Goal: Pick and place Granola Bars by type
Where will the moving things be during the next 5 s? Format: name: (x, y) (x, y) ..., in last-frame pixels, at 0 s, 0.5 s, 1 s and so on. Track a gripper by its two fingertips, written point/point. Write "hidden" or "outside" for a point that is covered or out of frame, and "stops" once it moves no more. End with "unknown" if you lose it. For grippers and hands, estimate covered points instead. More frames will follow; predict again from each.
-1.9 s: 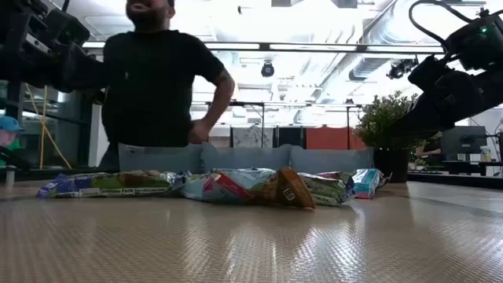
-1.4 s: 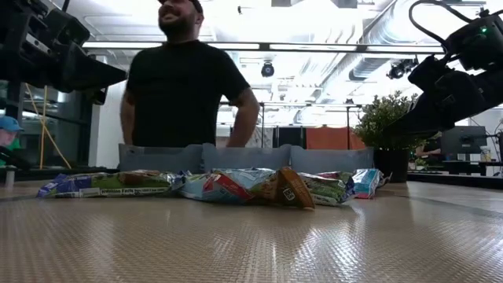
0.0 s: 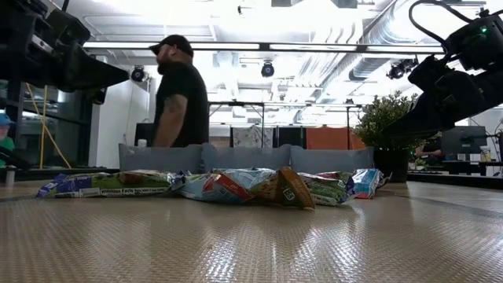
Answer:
robot's right gripper: (382, 135)/(382, 135) (382, 135)/(382, 135) (381, 134)/(381, 134) (375, 124)/(375, 124) (367, 94)/(367, 94) (357, 31)/(356, 34) (354, 23)/(343, 30) (363, 86)/(342, 83) (379, 131)/(350, 128) (378, 159)/(349, 156) (382, 176)/(352, 172)

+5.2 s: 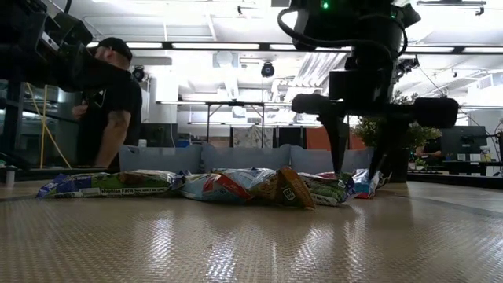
light blue and red granola bar: (366, 182) (370, 183) (375, 184) (379, 186) (343, 138) (307, 90) (234, 2) hidden (242, 6) (274, 59) (307, 112)
robot's right gripper: (369, 181)/(340, 175) (385, 195)/(356, 189) (388, 203)/(364, 199) (384, 203)/(371, 201) (364, 189)/(355, 189) (307, 89)/(299, 99) outside outside outside (247, 76)/(250, 79) (304, 117)/(305, 116)

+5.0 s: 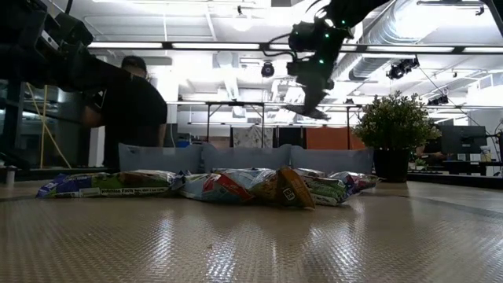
light blue and red granola bar: (307, 112) (319, 127) (330, 144) (337, 161) (335, 174) (335, 174) (335, 174) (335, 174) (335, 174) (335, 174) hidden
robot's right gripper: (304, 117)/(305, 116) (319, 122)/(319, 121) (331, 153)/(330, 152) (335, 164)/(334, 163) (331, 160)/(330, 158) (301, 103)/(310, 106) (294, 70)/(304, 82) (357, 128)/(369, 131) (340, 169)/(358, 170) (321, 167)/(344, 169) (324, 196)/(348, 194)

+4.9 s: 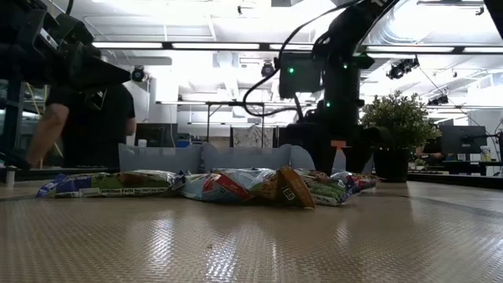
light blue and red granola bar: (347, 182) (347, 182) (348, 181) (348, 181) (350, 180) (325, 175) (272, 149) (224, 60) (255, 15) (283, 12) (307, 12)
robot's right gripper: (323, 192)/(347, 190) (326, 200)/(350, 198) (328, 200)/(347, 199) (324, 195)/(337, 194) (325, 194)/(333, 194) (291, 181)/(298, 183) (240, 146)/(245, 151) (209, 47)/(212, 53) outside/(249, 3) outside (295, 3)/(298, 4)

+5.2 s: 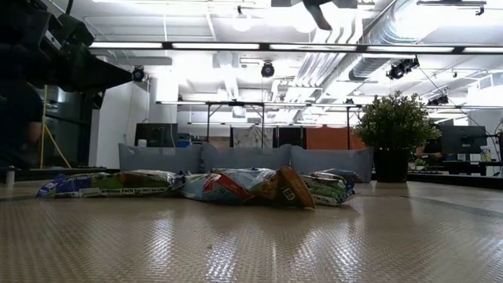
light blue and red granola bar: (316, 13) (311, 62) (319, 105) (321, 116) (322, 128) (324, 140) (326, 153) (326, 171) stops
robot's right gripper: (303, 7)/(307, 8) (299, 63)/(302, 63) (307, 109)/(307, 108) (305, 126)/(303, 125) (309, 143)/(307, 142) (315, 149)/(313, 149) (316, 159)/(315, 159) (319, 159)/(316, 158) (320, 148)/(319, 145) (300, 110)/(305, 112) (280, 62)/(283, 73)

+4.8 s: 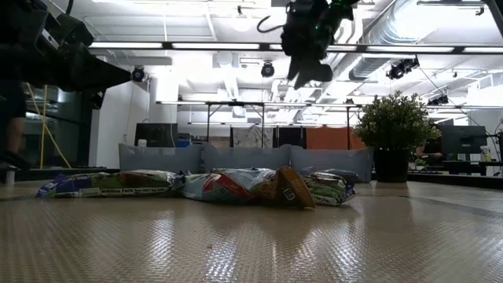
robot's left gripper: (130, 79)/(130, 79) (130, 79)/(129, 79) (128, 79)/(128, 78) (127, 78)/(127, 78) (127, 78)/(127, 78) (124, 78)/(124, 77) (122, 75)/(122, 75) stops
robot's right gripper: (287, 81)/(293, 89) (275, 38)/(278, 54) outside/(299, 5) (316, 4)/(327, 26) (328, 88)/(351, 97) (299, 141)/(325, 151) (284, 138)/(317, 152) (283, 134)/(317, 150) (200, 64)/(228, 95) (254, 94)/(287, 99) (298, 152)/(334, 147)

